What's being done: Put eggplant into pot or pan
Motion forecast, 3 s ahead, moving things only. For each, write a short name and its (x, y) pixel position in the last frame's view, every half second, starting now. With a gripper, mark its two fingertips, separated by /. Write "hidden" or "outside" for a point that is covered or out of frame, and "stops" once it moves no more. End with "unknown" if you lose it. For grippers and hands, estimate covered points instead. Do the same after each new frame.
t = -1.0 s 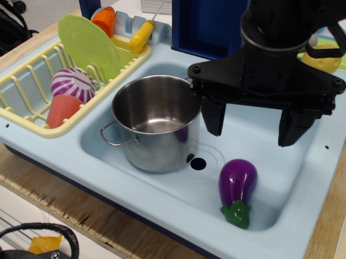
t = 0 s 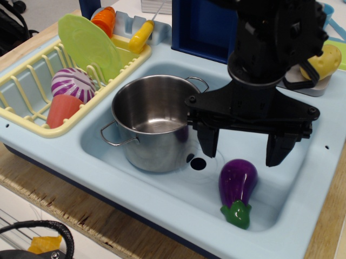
purple toy eggplant: (237, 192) (237, 192) (236, 193) (240, 184) (240, 146) (195, 96) (158, 123)
black robot gripper: (210, 156)/(272, 166) (210, 169)/(267, 176) (203, 182)/(252, 187) (208, 172)/(255, 178) (204, 130)/(259, 139) (162, 75)/(215, 82) (129, 62)/(180, 64)

